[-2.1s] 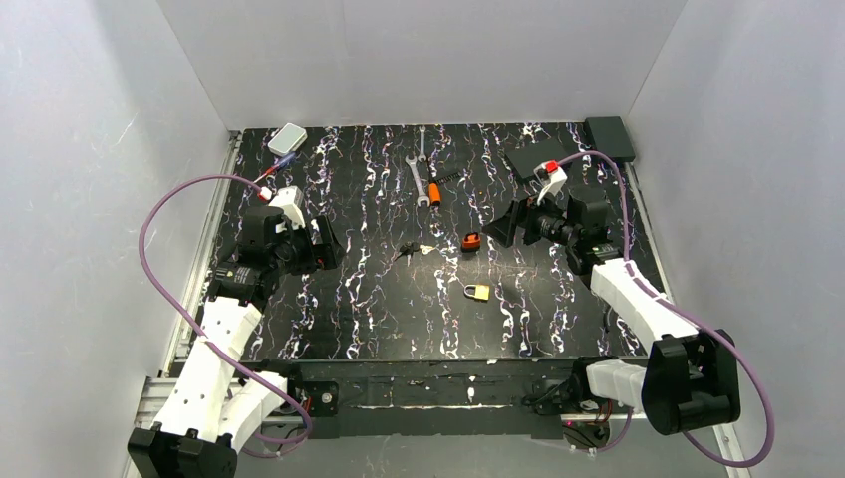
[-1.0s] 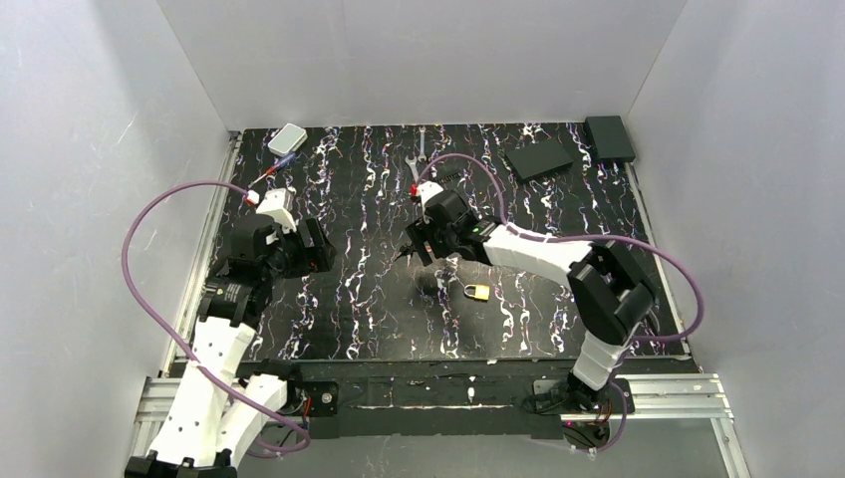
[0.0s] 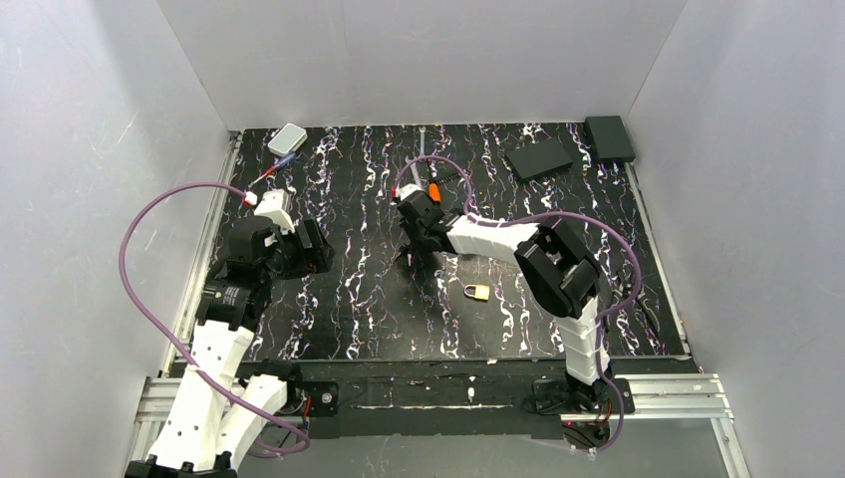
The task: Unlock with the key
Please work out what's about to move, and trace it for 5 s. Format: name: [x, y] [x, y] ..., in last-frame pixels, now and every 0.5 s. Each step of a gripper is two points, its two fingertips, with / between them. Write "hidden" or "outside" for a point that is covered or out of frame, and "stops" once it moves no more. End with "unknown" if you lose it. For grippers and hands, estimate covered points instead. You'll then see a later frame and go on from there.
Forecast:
left gripper: [333, 252]/[326, 271] [333, 252]/[326, 271] [350, 253]/[337, 274] [375, 264]/[358, 287] [415, 279]/[411, 301] [420, 272]/[419, 295] [429, 267]/[429, 287] [432, 267]/[432, 284] [432, 269]/[429, 281] stops
right gripper: [413, 251]/[422, 260] [417, 252]/[422, 257] [420, 258]/[425, 262] [418, 262]/[421, 266] [419, 258]/[422, 262] [426, 261]/[429, 265] [425, 269]/[428, 275] [424, 271]/[426, 276] [422, 275]/[425, 279] [424, 276]/[427, 282] [429, 276]/[428, 285]

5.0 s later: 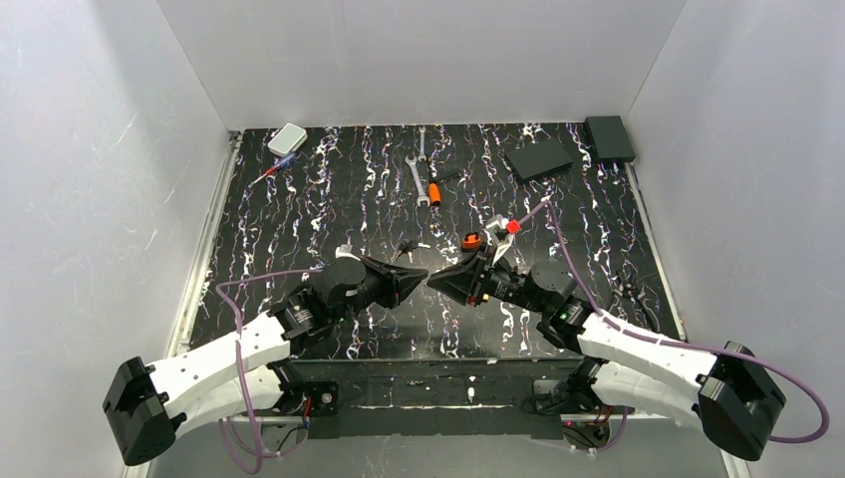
small silver key: [429, 276] [413, 261] [406, 257] [405, 255] [405, 251] [406, 251] [406, 254] [409, 256] hidden hidden hidden
left gripper: [428, 271]/[426, 276] [412, 256]/[410, 261] [407, 246]/[404, 253] [408, 241]/[403, 249] [408, 239]/[403, 248] [410, 236]/[404, 247] [411, 237]/[404, 250] [407, 239]/[400, 253] [405, 244]/[403, 259] [408, 256]/[414, 268] [447, 283]/[421, 307]
right gripper: [429, 276]/[428, 285] [437, 270]/[428, 286] [422, 259]/[417, 272] [412, 251]/[409, 263] [407, 252]/[404, 259] [405, 254]/[403, 260] [406, 255]/[405, 260] [411, 258]/[411, 263] [436, 248]/[437, 254] [474, 233]/[477, 238] [501, 235]/[503, 241]

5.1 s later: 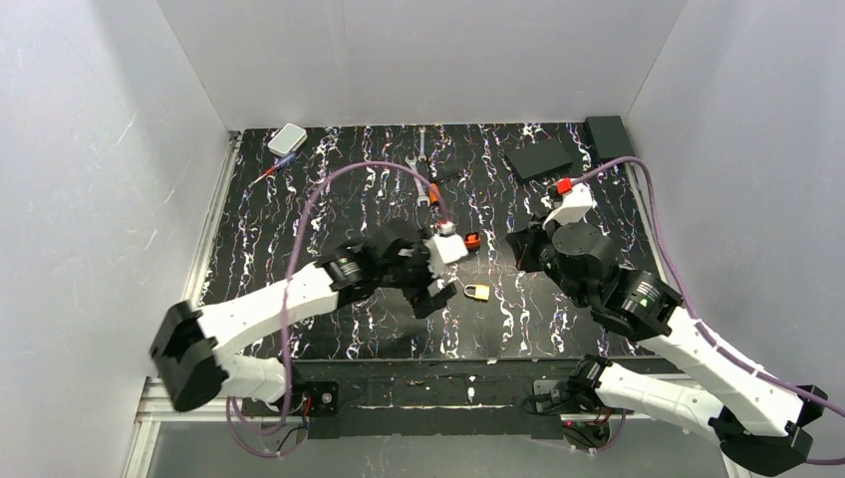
brass padlock: [477, 292] [477, 292] [477, 292] [477, 292] hidden hidden hidden [426, 297] [417, 298] [412, 295] [411, 292]
small silver key: hidden hidden hidden hidden hidden hidden hidden [486, 256] [467, 271] [452, 286] [445, 297]
left gripper: [456, 289]/[422, 316] [482, 303]/[444, 310] [493, 300]/[457, 304] [492, 299]/[462, 304] [490, 296]/[468, 298] [474, 299]/[452, 301] [453, 299]/[432, 306] [439, 288]/[434, 306] [423, 287]/[423, 309] [417, 282]/[419, 303] [416, 279]/[419, 299]
right gripper: [506, 236]/[508, 242] [528, 238]/[530, 244] [543, 240]/[546, 245] [544, 241]/[547, 246] [543, 242]/[545, 247] [541, 240]/[544, 245] [527, 243]/[529, 248] [497, 257]/[498, 261] [471, 276]/[472, 280] [456, 292]/[458, 296] [448, 299]/[450, 303]

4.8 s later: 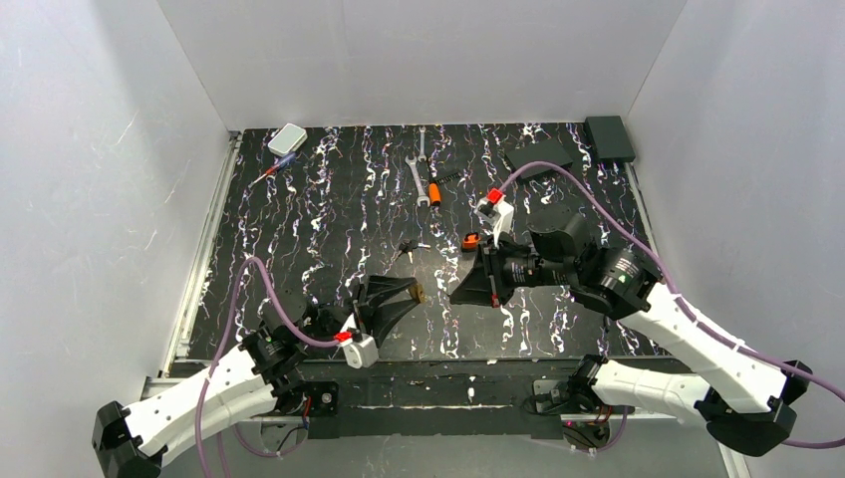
small silver key: [446, 294] [442, 299] [439, 294] [436, 290] [432, 287] [429, 287] [425, 288] stops
right gripper: [449, 298]/[452, 302] [446, 299]/[449, 303] [442, 294]/[446, 298] [438, 290]/[442, 295] [435, 288]/[439, 293] [431, 288]/[435, 294] [428, 289]/[432, 294] stops

